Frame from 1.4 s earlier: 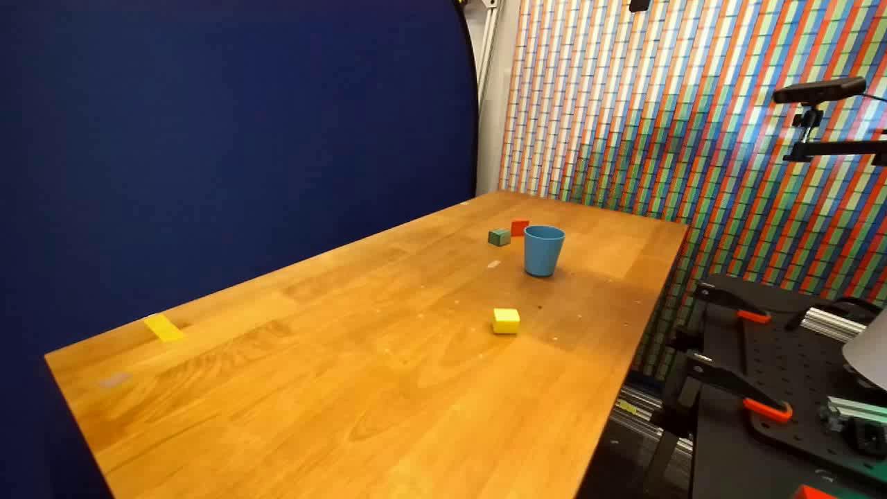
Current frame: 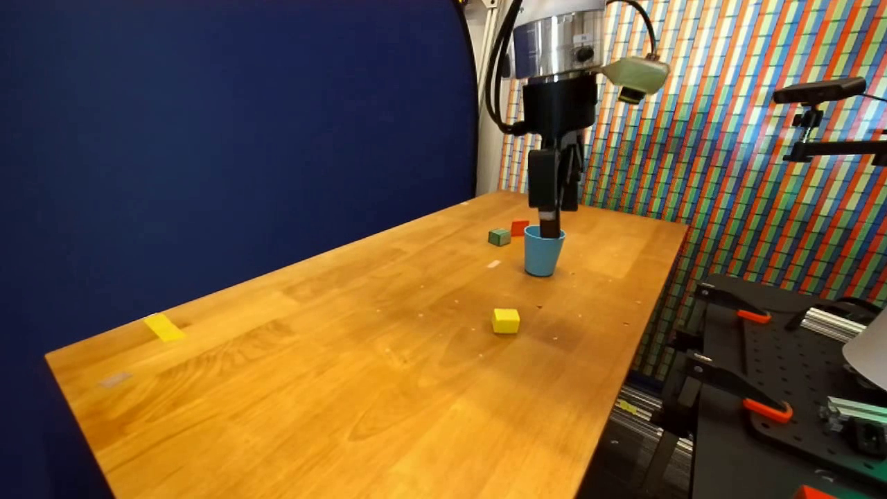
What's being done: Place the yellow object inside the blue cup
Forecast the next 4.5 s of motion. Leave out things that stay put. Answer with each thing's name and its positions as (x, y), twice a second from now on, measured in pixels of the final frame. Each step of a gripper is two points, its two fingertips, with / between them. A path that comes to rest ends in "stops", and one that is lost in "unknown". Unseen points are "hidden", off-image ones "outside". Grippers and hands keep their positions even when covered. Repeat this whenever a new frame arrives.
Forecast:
yellow cube: (506, 320) (506, 320) (506, 320) (506, 320) (509, 312) (500, 274) (501, 196) (524, 194) (544, 214) (554, 225)
black robot gripper: (550, 233)/(570, 207) (542, 278)/(559, 248) (527, 315)/(545, 282) (500, 326)/(519, 293) (502, 316)/(515, 296) (493, 277)/(504, 266) (492, 195)/(506, 190) (515, 193)/(531, 188) (535, 212)/(552, 207) (545, 222)/(563, 218)

